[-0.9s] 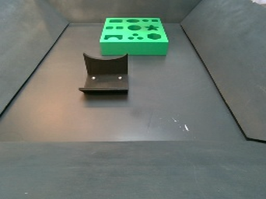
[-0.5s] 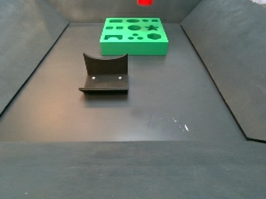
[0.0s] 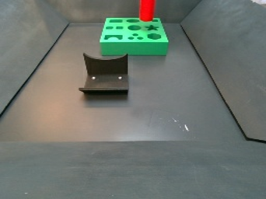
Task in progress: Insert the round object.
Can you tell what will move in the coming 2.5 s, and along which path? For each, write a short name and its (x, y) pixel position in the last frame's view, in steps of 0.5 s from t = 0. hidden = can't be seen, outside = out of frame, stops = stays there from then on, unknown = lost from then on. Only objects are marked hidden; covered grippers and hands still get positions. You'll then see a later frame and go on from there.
red cylinder: (147, 10) (144, 14) (139, 15) (138, 15) (136, 15) (133, 15)

